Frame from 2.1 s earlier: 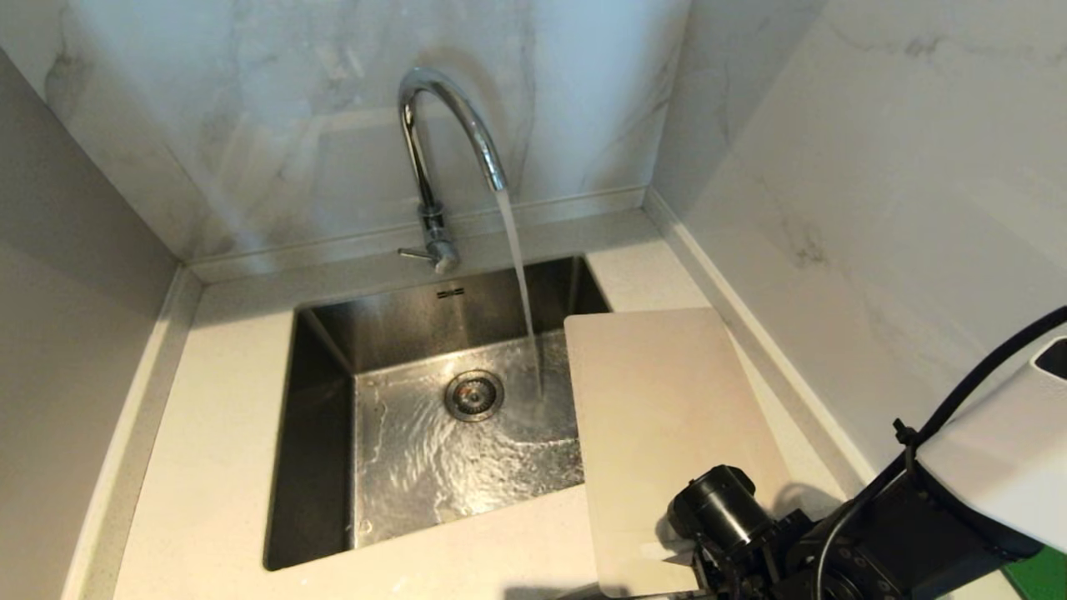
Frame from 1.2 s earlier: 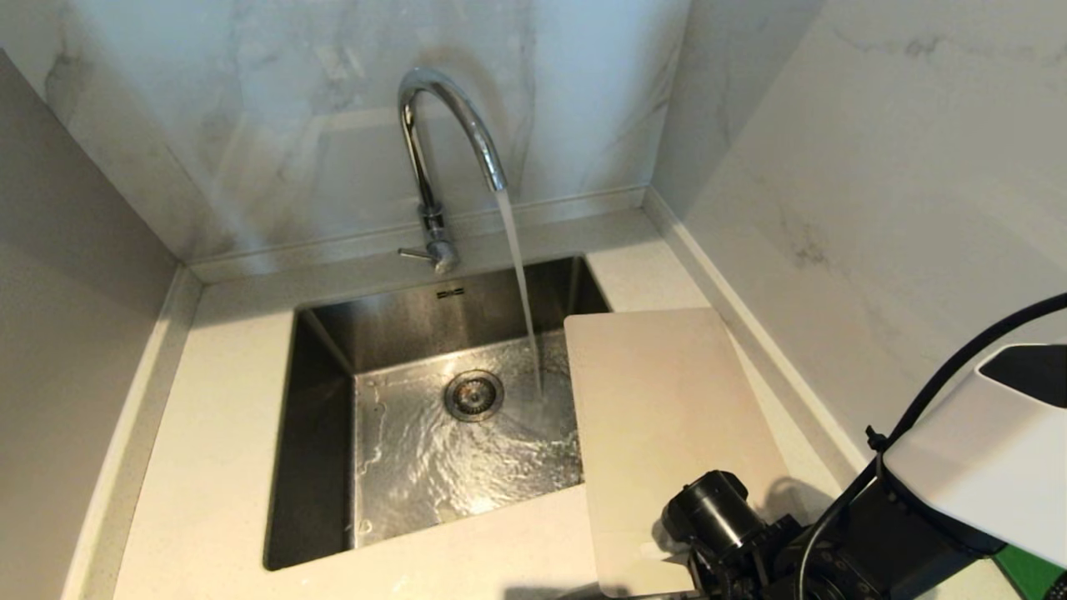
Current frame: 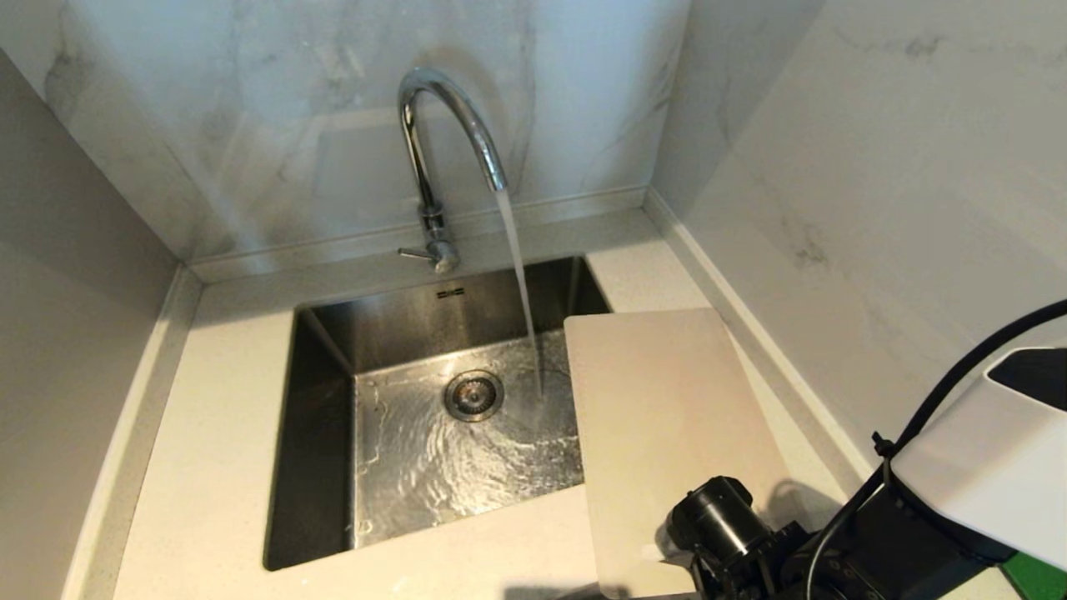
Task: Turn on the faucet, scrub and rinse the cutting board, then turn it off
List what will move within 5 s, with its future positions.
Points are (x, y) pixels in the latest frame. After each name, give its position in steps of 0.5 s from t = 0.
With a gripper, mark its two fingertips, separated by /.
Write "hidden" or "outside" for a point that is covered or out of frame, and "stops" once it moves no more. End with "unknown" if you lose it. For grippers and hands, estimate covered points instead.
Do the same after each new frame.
beige cutting board: (679, 453) (680, 458) (682, 464) (684, 470) (686, 482) (688, 490) (692, 488) (703, 486) (714, 477) (724, 466) (734, 435)
right gripper: (692, 573)/(704, 595) (693, 580)/(702, 595) outside outside outside outside outside (739, 590)/(743, 597) (750, 568)/(754, 578) (767, 539)/(771, 550) (784, 486)/(787, 500)

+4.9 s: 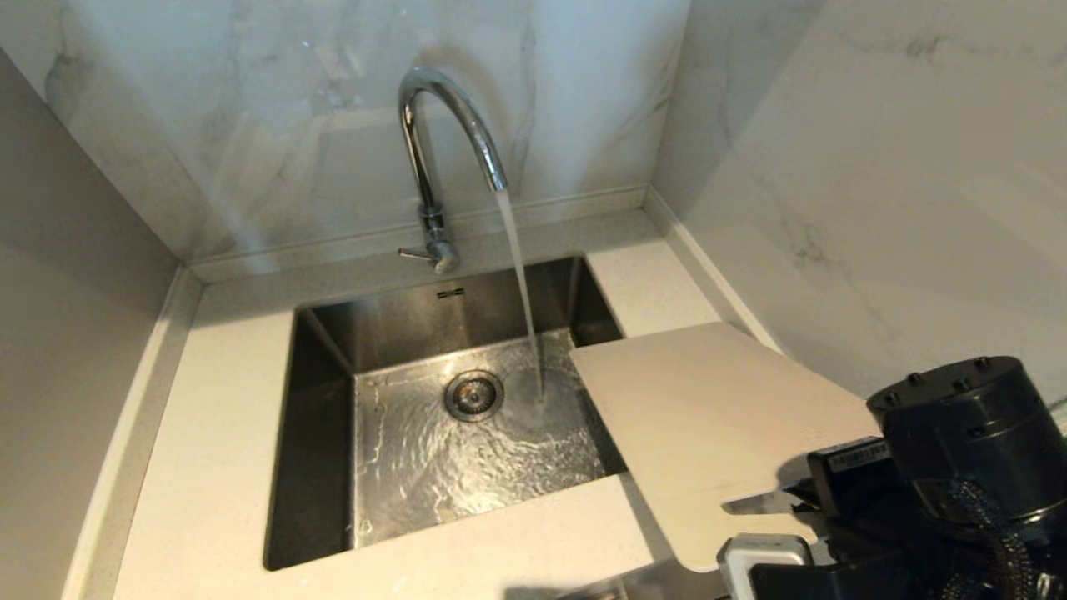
beige cutting board: (734, 442) (738, 390) (693, 399) (645, 412) (600, 416) (554, 421) (516, 434) (489, 461) (463, 488) (468, 491) (480, 444)
right gripper: (784, 493)/(787, 507) (785, 440)/(789, 454) (747, 441)/(751, 454) (706, 444)/(711, 458) (670, 434)/(674, 447) (634, 424)/(637, 436) (603, 424)/(607, 435) (582, 437)/(585, 449) (560, 451)/(564, 463) (558, 446)/(562, 458) (560, 400)/(563, 412)

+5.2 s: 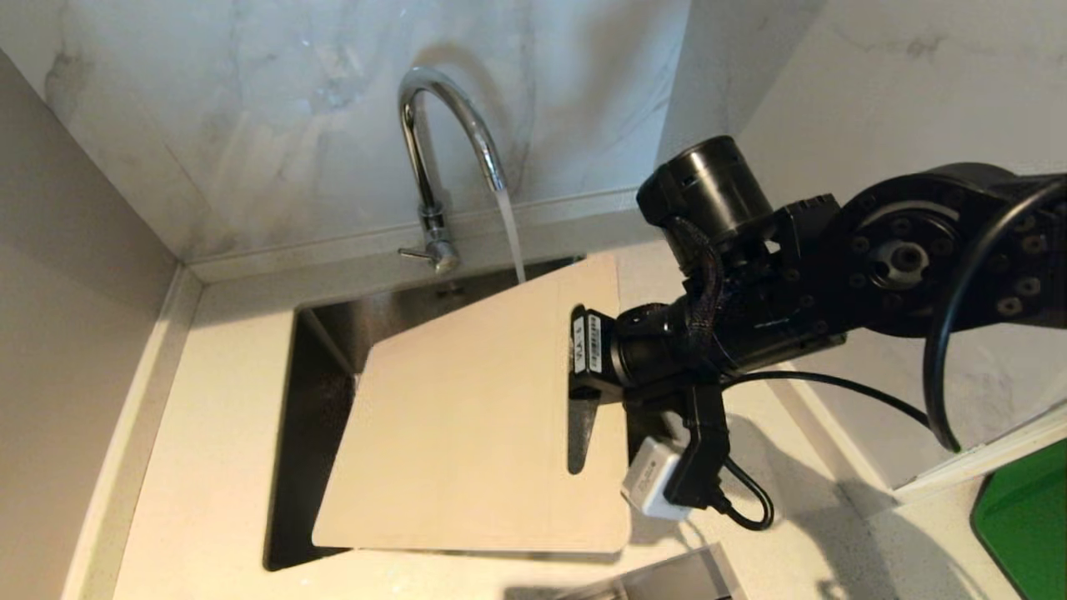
beige cutting board: (482, 418) (487, 388) (492, 363) (490, 346) (496, 340) (505, 340) (505, 345) (500, 350) (491, 343) (485, 342) (489, 352)
right gripper: (558, 377)/(562, 388) (550, 353)/(554, 365) (551, 333)/(554, 345) (548, 321)/(552, 333) (554, 316)/(557, 328) (561, 315)/(564, 327) (560, 321)/(564, 333) (555, 326)/(558, 338) (547, 320)/(551, 332) (541, 318)/(545, 330) (545, 327)/(548, 339)

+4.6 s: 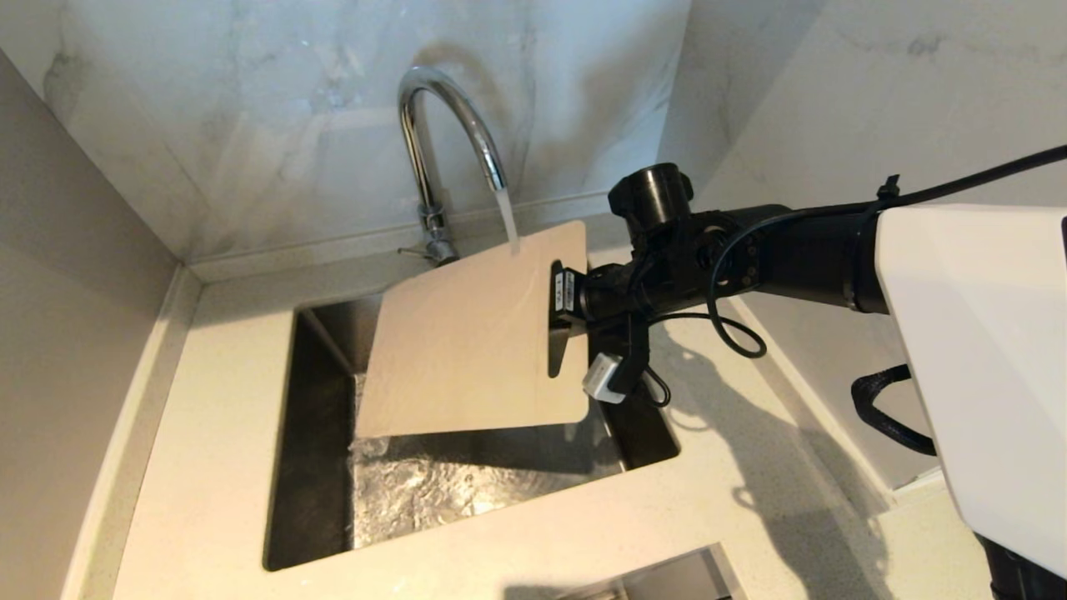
beige cutting board: (483, 342) (490, 354) (492, 382) (495, 399) (498, 413) stops
yellow and green sponge: hidden hidden hidden hidden hidden hidden (2, 235) (35, 215) (43, 206) (77, 215) (152, 246)
left gripper: outside outside outside outside outside outside outside (58, 212)/(55, 220) (51, 209)/(48, 217) (80, 216)/(79, 224) (152, 246)/(150, 254)
right gripper: (540, 318)/(544, 330) (546, 329)/(550, 341) (558, 343)/(562, 355) (568, 354)/(571, 366) (576, 364)/(580, 375) (581, 372)/(584, 383) stops

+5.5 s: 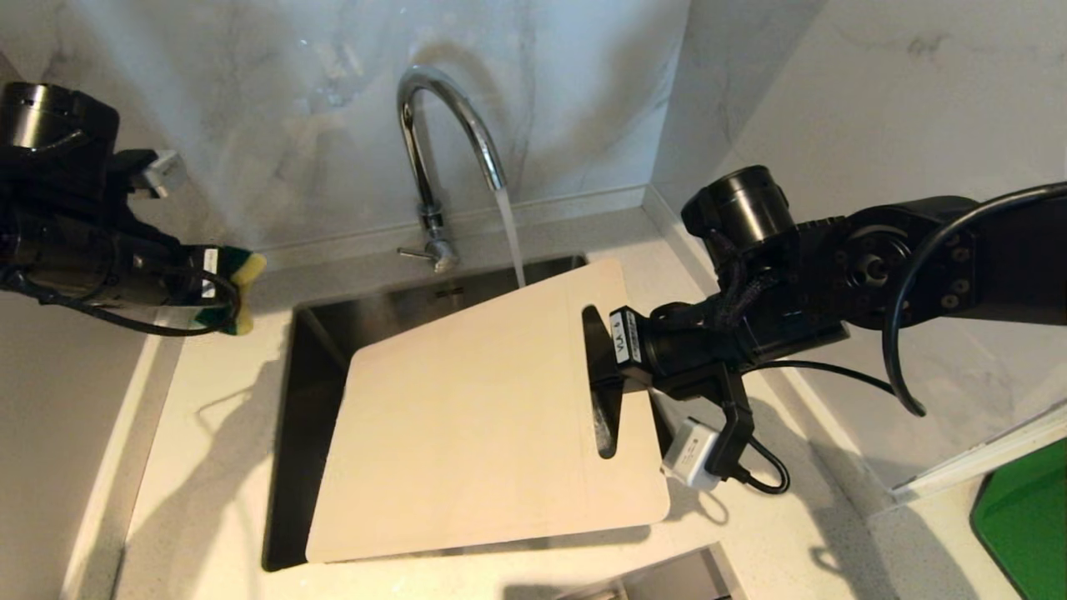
beige cutting board: (499, 423) (501, 430) (495, 435) (484, 449) (488, 447) (507, 445) (508, 442) (495, 440) stops
yellow and green sponge: (232, 290) (316, 290) (387, 270) (454, 276) (464, 311) (435, 352) (365, 396) (287, 414) (362, 377) (437, 339) (471, 337)
left gripper: (233, 290)/(230, 298) (322, 287)/(318, 295) (394, 265)/(390, 274) (459, 271)/(455, 279) (468, 306)/(464, 314) (440, 348)/(435, 356) (370, 391)/(367, 400) (290, 408)/(287, 416) (366, 370)/(362, 379) (443, 333)/(438, 342) (477, 331)/(472, 341)

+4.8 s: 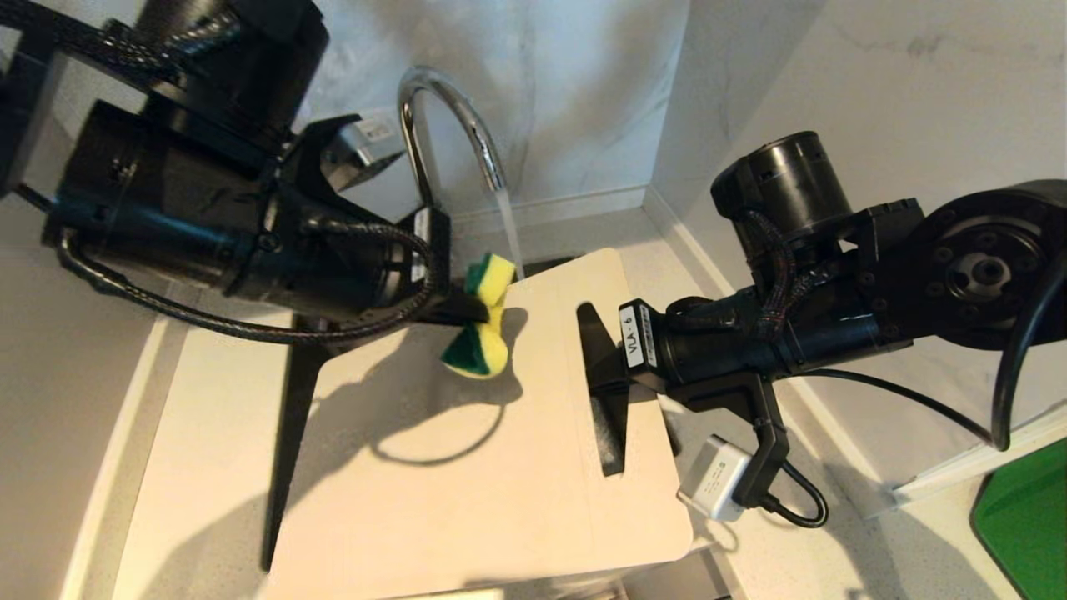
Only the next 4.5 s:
beige cutting board: (493, 440) (508, 439) (522, 437) (526, 437) (506, 434) (489, 431) (491, 433) (494, 437) (502, 434) (516, 427)
yellow and green sponge: (482, 317) (454, 369) (425, 421) (381, 466) (313, 458) (248, 367) (333, 341) (454, 348) (506, 377) (499, 423)
left gripper: (488, 310)/(483, 320) (460, 363)/(455, 372) (431, 415)/(426, 424) (387, 460)/(382, 468) (319, 452)/(315, 461) (256, 363)/(251, 372) (342, 336)/(337, 345) (464, 341)/(457, 351) (516, 369)/(509, 379) (507, 416)/(501, 426)
right gripper: (579, 380)/(582, 392) (582, 378)/(586, 390) (586, 376)/(590, 388) (588, 375)/(591, 387) (584, 372)/(587, 384) (582, 370)/(585, 382) (584, 371)/(588, 383) (587, 373)/(590, 384) (593, 371)/(596, 383) (601, 367)/(605, 379)

